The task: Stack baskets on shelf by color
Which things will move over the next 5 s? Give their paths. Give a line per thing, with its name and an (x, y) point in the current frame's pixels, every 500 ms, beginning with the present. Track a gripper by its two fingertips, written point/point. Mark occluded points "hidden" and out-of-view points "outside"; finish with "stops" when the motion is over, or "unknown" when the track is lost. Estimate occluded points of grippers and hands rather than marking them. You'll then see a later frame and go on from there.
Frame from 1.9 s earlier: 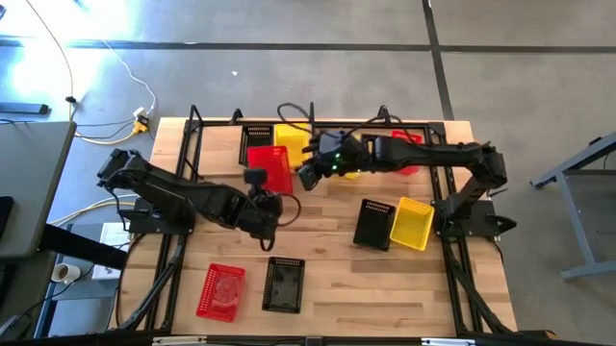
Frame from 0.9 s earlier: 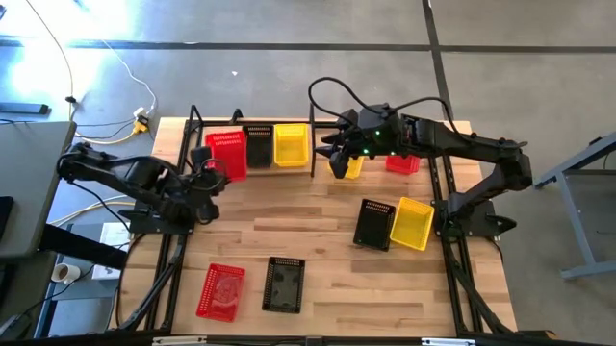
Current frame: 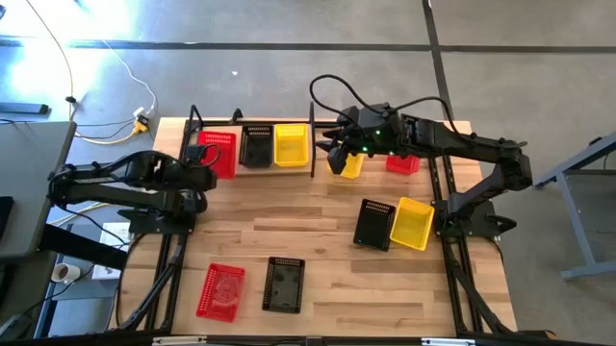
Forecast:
robot's left gripper: (217, 177)/(217, 177) (221, 175)/(221, 175) (221, 169)/(221, 169) (220, 167)/(220, 167) (222, 164)/(222, 165) (220, 162)/(220, 163) (219, 159)/(219, 164) (216, 156)/(217, 163) (234, 167)/(236, 173) (245, 183)/(246, 189) (246, 182)/(247, 189)
robot's right gripper: (317, 142)/(322, 135) (319, 134)/(324, 126) (322, 126)/(327, 118) (323, 123)/(328, 115) (323, 123)/(328, 115) (323, 123)/(328, 115) (323, 123)/(328, 115) (325, 126)/(330, 118) (340, 164)/(345, 157) (348, 185)/(352, 177) (339, 172)/(342, 163)

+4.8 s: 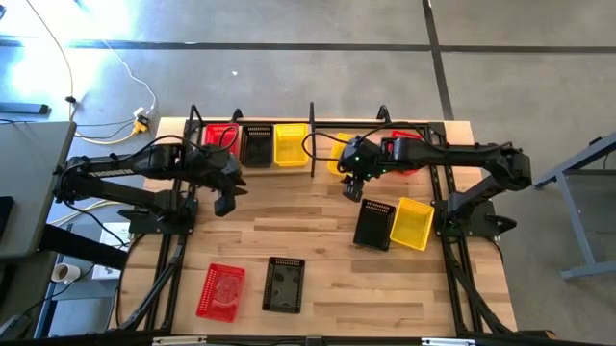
yellow plastic basket: (347, 156) (347, 156) (347, 156) (347, 156) (348, 160) (347, 135) (342, 80) (311, 92) (288, 125) (287, 137) (288, 137)
robot's left gripper: (246, 185)/(247, 192) (246, 179)/(247, 186) (249, 175)/(250, 182) stops
robot's right gripper: (341, 180)/(344, 172) (340, 169)/(343, 161) (340, 176)/(342, 168) (344, 178)/(345, 175) (344, 177)/(344, 177) (344, 152)/(344, 152) (339, 106)/(339, 106) (313, 119)/(313, 119) (295, 148)/(295, 148) (292, 156)/(292, 156) (295, 157)/(295, 157)

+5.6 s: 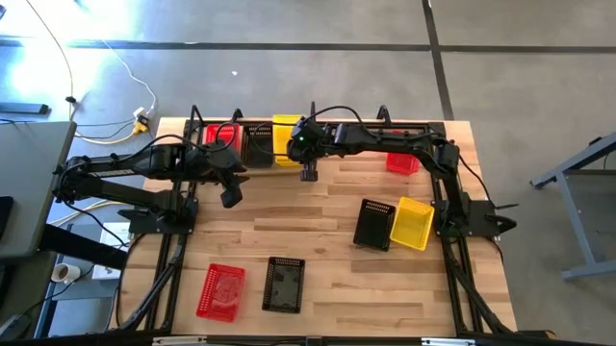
red plastic basket: (221, 292) (221, 292) (221, 292) (221, 292) (221, 292) (221, 292) (221, 292) (221, 292) (222, 287) (227, 252) (231, 198)
robot's left gripper: (247, 171)/(249, 178) (247, 171)/(249, 178) (246, 174)/(249, 180) (241, 204)/(242, 211) (224, 246)/(223, 253) (213, 283)/(211, 291) (210, 313)/(208, 321) (214, 313)/(212, 321) (217, 317)/(217, 317) (221, 281)/(221, 281) (227, 220)/(227, 220)
robot's right gripper: (296, 155)/(296, 154) (294, 154)/(294, 148) (295, 154)/(296, 148) (305, 162)/(307, 156) (312, 152)/(315, 146) (321, 141)/(324, 135) (326, 142)/(329, 136) stops

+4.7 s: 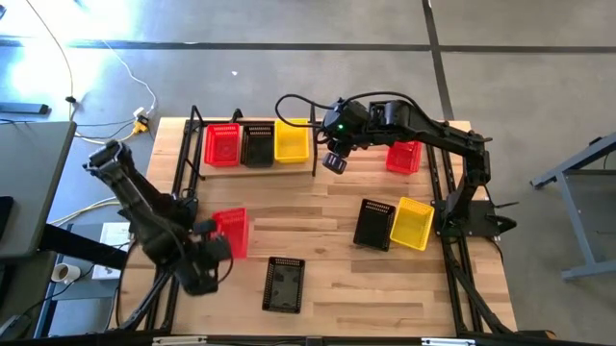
red plastic basket: (229, 234) (232, 174) (227, 146) (227, 137) (224, 140) stops
robot's left gripper: (225, 258)/(225, 258) (226, 199)/(226, 199) (222, 168)/(222, 168) (221, 156)/(221, 156) (219, 160)/(219, 160) (217, 157)/(217, 157) (216, 156)/(216, 156) (215, 155)/(215, 156) (215, 153)/(215, 158) (213, 152)/(215, 161) (234, 165)/(236, 174)
robot's right gripper: (328, 144)/(331, 138) (328, 144)/(331, 138) (328, 143)/(331, 137) (329, 140)/(332, 134) (328, 140)/(331, 134) (327, 140)/(330, 134) (327, 140)/(330, 134) (327, 140)/(330, 134) (327, 140)/(331, 134) (331, 158)/(334, 153) (350, 187)/(354, 182)

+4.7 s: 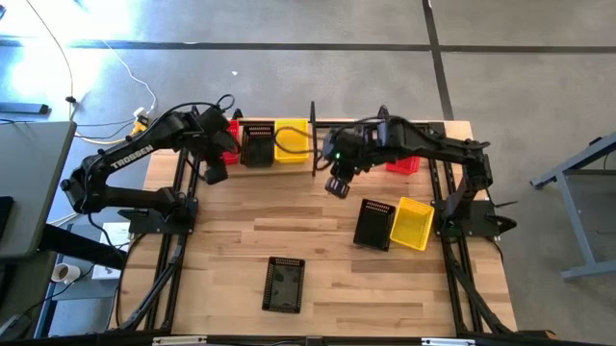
black plastic basket: (374, 225) (374, 225) (374, 225) (374, 225) (374, 224) (374, 223) (361, 205) (340, 176) (326, 126) (311, 98) (289, 100)
robot's left gripper: (222, 157)/(225, 166) (238, 171)/(239, 180) (240, 184)/(241, 193) (240, 192)/(241, 202) (240, 192)/(242, 202) (240, 193)/(242, 202) (239, 187)/(242, 196) (238, 176)/(242, 185) (237, 172)/(242, 180) (236, 176)/(242, 183) (219, 189)/(225, 196)
robot's right gripper: (333, 172)/(336, 166) (360, 198)/(363, 192) (368, 227)/(371, 222) (368, 243)/(371, 234) (371, 252)/(373, 243) (375, 250)/(376, 244) (363, 250)/(363, 250) (341, 217)/(341, 217) (326, 149)/(326, 149) (316, 103)/(316, 103) (290, 113)/(290, 113)

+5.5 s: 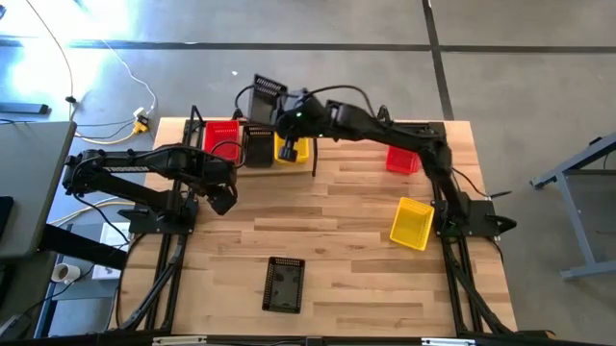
red plastic basket: (222, 145) (222, 145) (222, 145) (222, 145) (222, 145) (222, 145) (222, 145) (222, 145) (222, 145) (225, 145) (235, 148)
yellow plastic basket: (291, 141) (291, 141) (291, 141) (291, 141) (291, 141) (291, 141) (291, 141) (291, 141) (291, 141) (295, 141) (304, 141)
red plastic basket: (221, 142) (221, 142) (221, 142) (221, 142) (221, 142) (221, 142) (221, 142) (221, 142) (222, 142) (225, 143) (235, 146)
black plastic basket: (268, 102) (262, 119) (257, 136) (259, 136) (258, 137) (257, 142) (257, 143) (257, 143) (257, 143) (262, 144) (271, 146)
black plastic basket: (257, 146) (257, 146) (257, 146) (257, 146) (257, 146) (257, 146) (257, 146) (257, 146) (257, 146) (262, 147) (271, 149)
yellow plastic basket: (291, 143) (291, 143) (291, 143) (291, 143) (291, 143) (291, 143) (291, 143) (291, 143) (291, 143) (295, 143) (304, 144)
wooden shelf with black frame: (256, 148) (256, 148) (256, 148) (256, 148) (256, 148) (256, 148) (256, 148) (256, 148) (256, 148) (260, 148) (269, 151)
robot's left gripper: (213, 189)/(220, 196) (209, 190)/(215, 197) (208, 190)/(215, 197) (209, 190)/(215, 197) (209, 190)/(215, 197) (209, 190)/(215, 197) (209, 190)/(215, 197) (209, 189)/(215, 197) (222, 190)/(228, 198) (245, 196)/(249, 205) (245, 190)/(249, 198)
robot's right gripper: (273, 129)/(273, 129) (264, 151)/(264, 151) (264, 156)/(264, 156) (265, 155)/(265, 155) (264, 157)/(264, 157) (264, 157)/(264, 153) (262, 157)/(263, 152) (265, 156)/(266, 151) (288, 159)/(290, 154) (314, 156)/(317, 152) (315, 146)/(318, 142)

